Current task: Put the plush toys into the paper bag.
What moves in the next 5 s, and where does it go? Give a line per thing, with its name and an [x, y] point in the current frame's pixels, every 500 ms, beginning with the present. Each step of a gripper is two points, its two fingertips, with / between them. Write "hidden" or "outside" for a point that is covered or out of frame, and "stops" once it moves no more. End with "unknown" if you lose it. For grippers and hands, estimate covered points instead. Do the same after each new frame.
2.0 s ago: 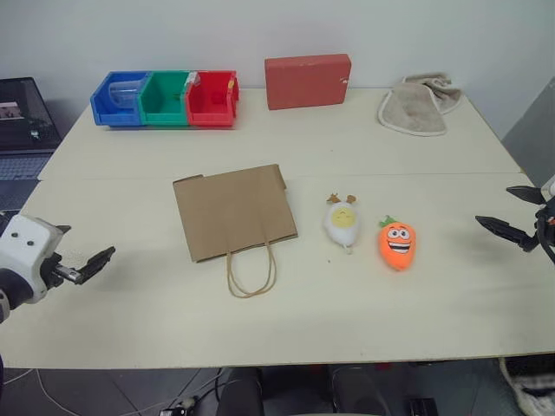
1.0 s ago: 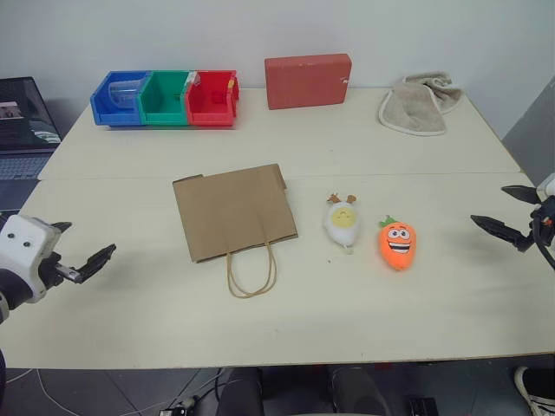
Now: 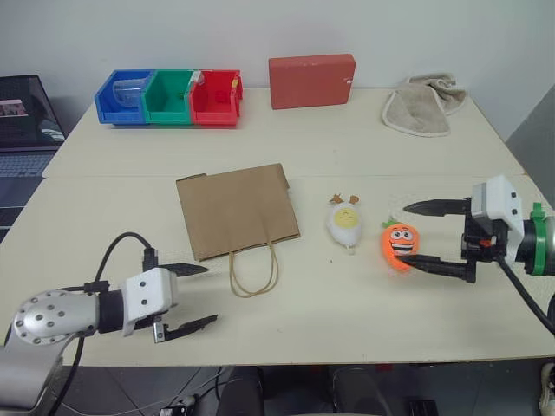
brown paper bag: [238, 214] [238, 214] [242, 213] [243, 213] [245, 212] [247, 212] [250, 210] [251, 210] [254, 208] [259, 205] [259, 199]
left gripper: [209, 270]/[218, 316] [232, 265]/[238, 309] [235, 273]/[238, 302] [241, 276]/[242, 306] [247, 275]/[245, 304] [251, 277]/[248, 302] [256, 285]/[255, 293] [262, 274]/[262, 279] [272, 236]/[272, 241] [279, 212]/[279, 216] [275, 179]/[275, 183]
right gripper: [403, 209]/[396, 257] [366, 240]/[367, 296] [362, 235]/[362, 289] [362, 235]/[361, 289] [361, 234]/[360, 288] [360, 232]/[360, 286] [360, 230]/[359, 284] [361, 224]/[357, 276] [338, 222]/[331, 250] [291, 224]/[290, 228] [269, 213]/[267, 218]

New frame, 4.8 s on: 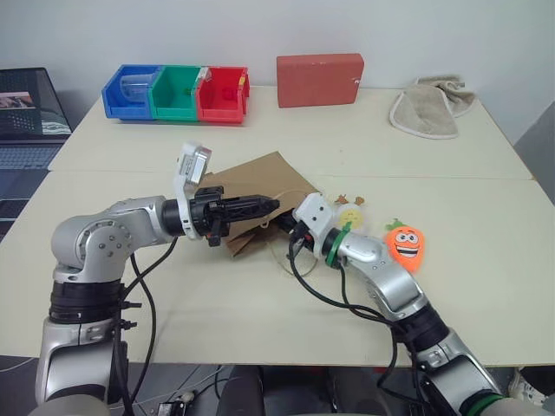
brown paper bag: [259, 203] [258, 192] [256, 182] [260, 185] [262, 185] stops
white egg plush toy: [349, 223] [348, 223] [347, 223] [347, 223] [345, 222] [342, 220] [320, 214] [285, 207] [255, 204] [248, 205] [249, 205]
left gripper: [279, 202]/[279, 205] [268, 145]/[269, 149] [258, 88]/[258, 92] [266, 151]/[266, 155] [267, 167]/[267, 170] [267, 169]/[267, 172] [269, 168]/[269, 172] [271, 166]/[271, 170] [273, 161]/[273, 165] [273, 150]/[273, 153] [273, 152]/[273, 156]
right gripper: [270, 214]/[269, 218] [267, 212]/[265, 218] [265, 211]/[260, 218] [269, 193]/[265, 199] [331, 207]/[321, 235] [345, 219]/[339, 237] [322, 216]/[318, 227] [286, 204]/[278, 216] [261, 191]/[248, 207] [286, 174]/[277, 220] [367, 214]/[361, 255]

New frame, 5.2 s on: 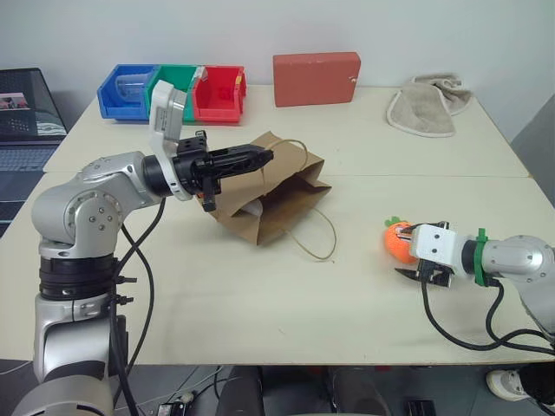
brown paper bag: [265, 187] [265, 187] [265, 185] [266, 186] [266, 186] [265, 188] [265, 188] [276, 183] [315, 184] stops
white egg plush toy: [250, 205] [250, 205] [250, 205] [250, 205] [249, 205] [248, 206] [248, 206] [264, 206] hidden [301, 204] [301, 204]
orange carrot plush toy: [401, 241] [395, 240] [306, 198] [283, 180] [278, 196] [276, 200] [277, 201] [290, 189] hidden [332, 183] [330, 182]
left gripper: [272, 153]/[272, 157] [271, 152]/[271, 156] [268, 147]/[268, 152] [271, 148]/[271, 153] [272, 142]/[272, 146] [271, 142]/[271, 145] [268, 140]/[268, 144] [264, 106]/[265, 110] [275, 101]/[276, 104] [256, 119]/[272, 141] [261, 179]/[277, 211]
right gripper: [400, 231]/[395, 269] [400, 236]/[396, 251] [314, 190]/[308, 210] [284, 177]/[276, 192] [306, 176]/[298, 218] [344, 214]/[328, 238] [323, 231]/[321, 234] [346, 199]/[344, 202] [364, 155]/[363, 158] [407, 131]/[389, 143] [410, 183]/[392, 218]

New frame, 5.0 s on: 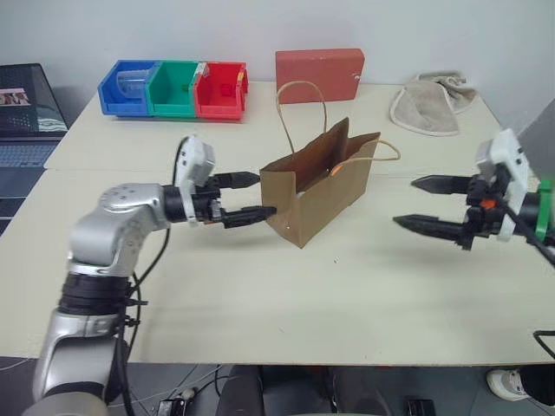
brown paper bag: [317, 183] [318, 183] [327, 186] [328, 187] [329, 190] [317, 189] [315, 191] [319, 190] [331, 196] [348, 214] [364, 231]
white egg plush toy: [301, 204] [301, 204] [313, 206] [314, 207] [320, 209] hidden hidden hidden hidden hidden hidden
orange carrot plush toy: [330, 182] [332, 183] [343, 185] [343, 185] [347, 188] hidden hidden hidden hidden hidden hidden
left gripper: [261, 179]/[277, 211] [270, 174]/[286, 208] [281, 187]/[299, 222] [285, 187]/[304, 224] [285, 190]/[303, 230] [284, 186]/[303, 224] [292, 187]/[307, 218] [296, 193]/[304, 207] [299, 199]/[303, 205] [303, 202]/[306, 214] [306, 205]/[310, 224]
right gripper: [410, 183]/[392, 218] [382, 200]/[369, 241] [376, 206]/[364, 248] [370, 210]/[358, 252] [357, 201]/[343, 242] [335, 174]/[312, 209] [324, 171]/[300, 205] [334, 175]/[312, 214] [366, 186]/[346, 230] [408, 197]/[385, 242] [450, 209]/[424, 255]

